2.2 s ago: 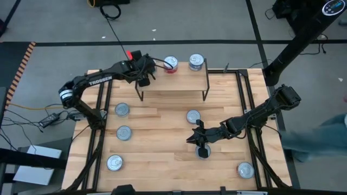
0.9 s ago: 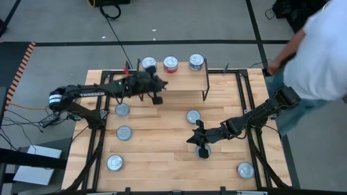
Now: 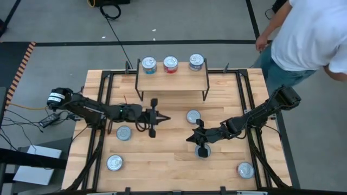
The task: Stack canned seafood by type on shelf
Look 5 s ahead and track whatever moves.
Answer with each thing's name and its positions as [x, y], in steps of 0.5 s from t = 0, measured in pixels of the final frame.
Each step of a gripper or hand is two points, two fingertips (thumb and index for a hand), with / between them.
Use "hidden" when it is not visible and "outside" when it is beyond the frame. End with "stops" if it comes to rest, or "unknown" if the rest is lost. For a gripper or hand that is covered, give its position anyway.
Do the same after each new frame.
hand on the left: [256, 46]/[259, 51] [261, 50]/[264, 55] [248, 34]/[251, 39] [241, 30]/[243, 35] [242, 33]/[245, 37] [252, 31]/[255, 36] [244, 26]/[247, 30] [237, 21]/[240, 25] [230, 15]/[232, 19] [222, 11]/[223, 15] [231, 8]/[233, 12]
robot's left gripper: [170, 118]/[170, 118] [171, 120]/[171, 120] [171, 119]/[171, 119] [170, 119]/[170, 119] [166, 122]/[166, 122] [148, 122]/[148, 123] [129, 114]/[129, 114] [127, 111]/[129, 115] [127, 109]/[129, 113] [125, 111]/[128, 115] [127, 113]/[127, 114]
robot's right gripper: [187, 141]/[187, 140] [187, 141]/[187, 140] [186, 142]/[186, 141] [186, 141]/[186, 141] [177, 142]/[177, 142] [183, 145]/[183, 144] stops

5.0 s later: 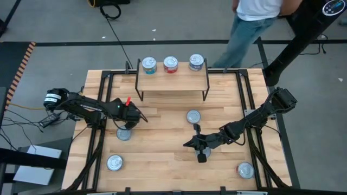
blue-label seafood can: hidden hidden hidden hidden hidden [146, 122] [160, 128] [169, 135] stops
hand on the left: [233, 8]/[235, 12] [216, 7]/[217, 12] outside [215, 9]/[217, 14] [221, 7]/[224, 11] [230, 13]/[233, 17] [234, 14]/[236, 18] [235, 8]/[238, 11] outside outside outside
robot's left gripper: [126, 113]/[127, 114] [130, 116]/[130, 116] [129, 114]/[131, 118] [126, 113]/[129, 117] [130, 117]/[130, 117] [141, 125]/[141, 125] [160, 134]/[160, 134] [165, 140]/[165, 140] [166, 142]/[166, 142] stops
robot's right gripper: [184, 146]/[184, 146] [184, 146]/[184, 146] [184, 146]/[184, 146] [184, 146]/[184, 146] [184, 146]/[184, 146] [184, 146]/[184, 146] [183, 144]/[183, 143] [178, 142]/[178, 137] [174, 146]/[171, 137] [172, 144]/[171, 139] [173, 142]/[171, 138]

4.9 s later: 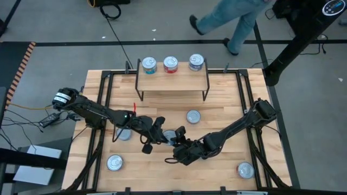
blue-label seafood can: [170, 137] [172, 132] [177, 124] [182, 113] [183, 104] [190, 88] [193, 82] [195, 79] stops
robot's left gripper: [168, 143]/[167, 144] [170, 136]/[169, 141] [166, 141]/[165, 143] [161, 138]/[160, 140] stops
robot's right gripper: [172, 143]/[171, 138] [176, 138]/[175, 133] [180, 131]/[179, 127] [183, 121]/[183, 116] [184, 112]/[184, 107] [190, 96]/[190, 92] [193, 88]/[194, 83] [194, 86]/[195, 80] [193, 87]/[195, 79] [186, 103]/[186, 99] [189, 133]/[189, 132]

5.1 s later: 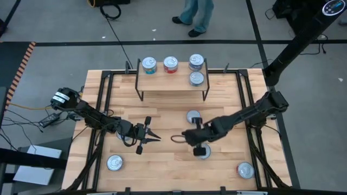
red-label seafood can: [193, 116] [193, 116] [193, 116] [193, 116] [193, 116] [192, 118] [189, 123] [185, 128] [177, 135] [173, 138] [173, 137]
robot's left gripper: [161, 139]/[160, 141] [161, 138]/[161, 139] [162, 136]/[161, 138] [165, 136]/[165, 136] [177, 130]/[177, 130] [191, 118]/[191, 118] [188, 117]/[188, 117] [182, 130]/[181, 130] [172, 134]/[172, 134] [170, 132]/[170, 132] [170, 129]/[170, 129]
robot's right gripper: [190, 138]/[190, 138] [205, 157]/[205, 157] [219, 160]/[219, 160] [212, 163]/[212, 163] [209, 157]/[209, 157] [206, 145]/[206, 145] [206, 142]/[206, 142] [207, 144]/[207, 144] [193, 139]/[193, 139] [182, 147]/[182, 146] [177, 147]/[177, 147]

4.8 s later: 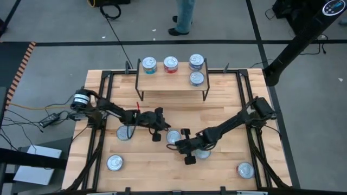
robot's left gripper: [170, 127]/[170, 127] [171, 129]/[171, 129] [170, 131]/[170, 131] [170, 132]/[170, 132] [169, 137]/[169, 137] [169, 134]/[169, 135] [169, 133]/[169, 133] [168, 132]/[168, 132] [166, 129]/[166, 129] stops
robot's right gripper: [179, 149]/[179, 149] [175, 142]/[175, 142] [174, 140]/[174, 139] [171, 138]/[171, 137] [171, 133]/[171, 133] [171, 135]/[171, 134] [173, 132]/[174, 131] [175, 138]/[176, 134] [172, 142]/[175, 132] [171, 144]/[174, 134] [171, 145]/[174, 135]

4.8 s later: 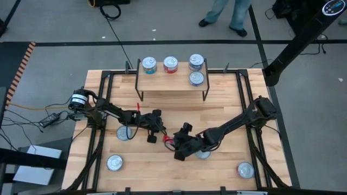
red-label seafood can: [170, 140] [170, 140] [170, 140] [170, 139] [171, 139] [173, 119] [174, 91] [175, 81] [174, 80] stops
hand on the left: outside outside [256, 11]/[261, 16] [266, 8]/[269, 12] [287, 6]/[290, 10] [294, 9]/[296, 14] outside outside outside [302, 9]/[304, 13] [293, 4]/[295, 7]
hand on the right: outside outside outside [335, 2]/[329, 9] [331, 2]/[326, 9] [325, 3]/[320, 9] [320, 4]/[316, 10] [325, 2]/[322, 7] [326, 2]/[324, 6] [321, 3]/[319, 8] [318, 3]/[317, 8]
robot's right gripper: [171, 144]/[174, 134] [171, 144]/[174, 135] [171, 143]/[174, 134] [171, 144]/[172, 135] [172, 144]/[172, 139] [176, 123]/[176, 118] [175, 91]/[175, 86] [176, 84]/[176, 79] [173, 86]/[173, 77] [171, 87]/[172, 78] [167, 87]/[169, 77]

